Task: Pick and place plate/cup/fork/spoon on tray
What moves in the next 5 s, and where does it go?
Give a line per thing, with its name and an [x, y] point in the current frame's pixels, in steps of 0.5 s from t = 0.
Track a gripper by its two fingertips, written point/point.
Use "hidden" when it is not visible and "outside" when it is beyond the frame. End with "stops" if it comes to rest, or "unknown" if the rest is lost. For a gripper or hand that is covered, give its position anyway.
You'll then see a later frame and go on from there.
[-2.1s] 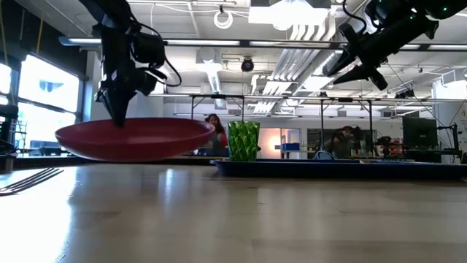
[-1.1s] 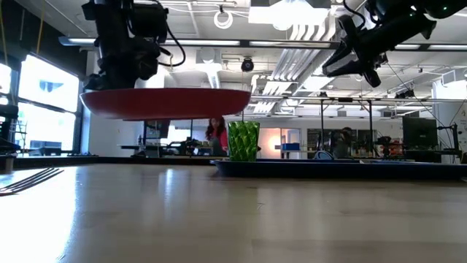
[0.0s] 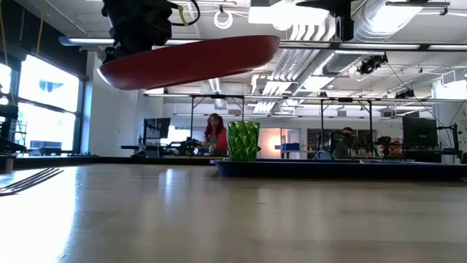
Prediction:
red plate: [188, 63] [184, 74] [185, 89] [185, 110] [190, 109] [196, 107] [205, 109] [233, 114] [284, 109] [320, 102] [330, 110]
robot's left gripper: [149, 80]/[149, 79] [148, 81]/[148, 81] [148, 88]/[148, 88] [149, 100]/[149, 100] [154, 99]/[154, 99] [161, 97]/[162, 96] [159, 98]/[161, 97] [158, 95]/[162, 92] stops
robot's right gripper: outside/[295, 2] [271, 1]/[277, 13] [267, 48]/[276, 56] [262, 72]/[273, 79] [260, 90]/[271, 95] [265, 95]/[269, 97] [268, 97]/[268, 97] [288, 96]/[288, 96] [325, 82]/[325, 82] [341, 65]/[341, 65] [366, 84]/[366, 84]

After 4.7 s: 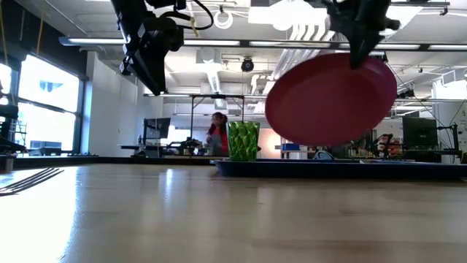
red plate: [331, 99] [329, 117] [327, 135] [324, 142] [320, 150] [317, 157] stops
robot's left gripper: [159, 95]/[163, 91] [159, 96]/[163, 93] [159, 96]/[163, 93] [162, 96]/[166, 92] [173, 92]/[177, 88] [173, 92]/[177, 88] [173, 92]/[177, 88] [173, 92]/[177, 88] [186, 86]/[193, 80] [194, 92]/[202, 86] [193, 120]/[206, 113]
robot's right gripper: [353, 69]/[353, 69] [371, 97]/[371, 97] [369, 130]/[369, 130] [371, 144]/[371, 144] [367, 155]/[367, 155] [367, 164]/[368, 165] [362, 162]/[371, 166] [363, 155]/[374, 158] [352, 119]/[361, 122] [327, 53]/[334, 58] [322, 33]/[329, 39]

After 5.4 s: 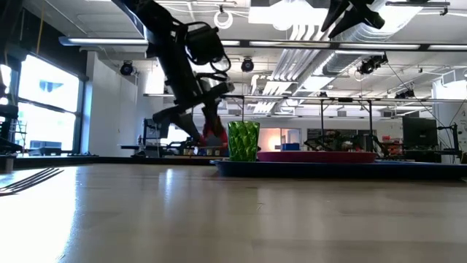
red plate: [316, 159] [316, 159] [316, 159] [316, 159] [308, 158] [291, 158] [274, 157] [258, 157] [251, 157] stops
dark blue tray: [341, 169] [341, 169] [341, 169] [341, 169] [332, 169] [311, 169] [290, 169] [269, 169] [260, 169] stops
green textured cup: [244, 142] [244, 142] [244, 142] [243, 142] [237, 142] [224, 142] [210, 142] [198, 142] [194, 142] stops
robot's left gripper: [202, 142]/[216, 136] [206, 159]/[220, 155] [205, 158]/[219, 154] [207, 161]/[221, 157] [203, 165]/[217, 161] [186, 169]/[201, 167] [172, 169]/[182, 169] [151, 167]/[160, 169] [149, 164]/[158, 166] [154, 150]/[164, 151] [138, 132]/[147, 132]
robot's right gripper: [322, 32]/[328, 38] [322, 32]/[328, 37] [322, 32]/[328, 37] [322, 32]/[328, 38] [322, 32]/[328, 38] [322, 32]/[328, 38] [322, 32]/[328, 38] [322, 32]/[328, 37] [322, 32]/[328, 37] [322, 32]/[327, 37] [334, 32]/[340, 39]

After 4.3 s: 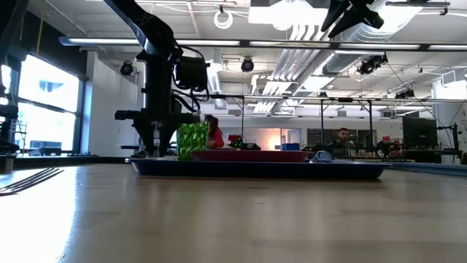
robot's left gripper: [153, 154]/[162, 155] [146, 143]/[156, 143] [142, 106]/[149, 103] [141, 77]/[145, 73] [138, 75]/[141, 71] stops
robot's right gripper: [322, 32]/[328, 37] [322, 29]/[327, 35] [346, 35]/[355, 41] [340, 65]/[351, 69] [338, 119]/[353, 120] [326, 165]/[341, 163] [318, 168]/[331, 166] [317, 176]/[331, 174] [313, 175]/[326, 173] [313, 175]/[325, 173] [313, 159]/[327, 159]

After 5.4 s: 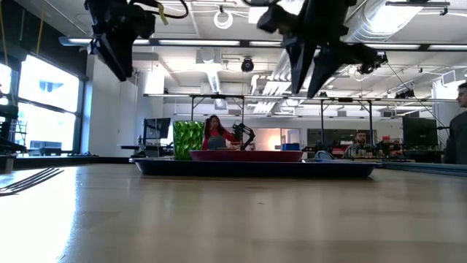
fork with peach handle: [23, 183] [23, 183] [23, 183] [23, 183] [23, 183] [23, 183] [18, 182] [26, 168] [136, 112] [202, 82] [233, 91]
robot's left gripper: [126, 80]/[130, 77] [106, 74]/[117, 66] [55, 60]/[74, 51] outside/[12, 82] outside outside outside outside [183, 119]/[189, 115] [248, 74]/[253, 71] [245, 88]/[249, 85]
robot's right gripper: [295, 98]/[308, 102] [302, 42]/[310, 48] [310, 41]/[316, 46] [310, 43]/[315, 48] [310, 43]/[315, 48] [310, 43]/[314, 48] [309, 43]/[314, 48] [309, 43]/[314, 48] [308, 41]/[312, 46] [308, 28]/[312, 34] [309, 27]/[314, 33]

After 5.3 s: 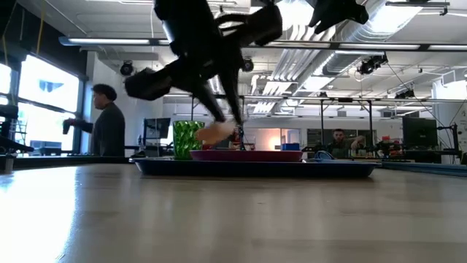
fork with peach handle: [218, 133] [204, 173] [188, 177] [182, 186] stops
robot's left gripper: [231, 127]/[237, 124] [212, 169]/[219, 167] [198, 174]/[204, 173] [193, 185]/[202, 184] [190, 184]/[208, 181] [181, 163]/[198, 159] [170, 92]/[182, 87] [150, 41]/[155, 35] [118, 18]/[119, 12] [94, 9]/[93, 3] [88, 5]/outside
robot's right gripper: [310, 27]/[315, 34] [310, 28]/[315, 34] [311, 29]/[316, 35] [312, 29]/[317, 35] [312, 29]/[317, 35] [312, 28]/[317, 35] [312, 22]/[317, 30] outside/[306, 7] outside outside outside

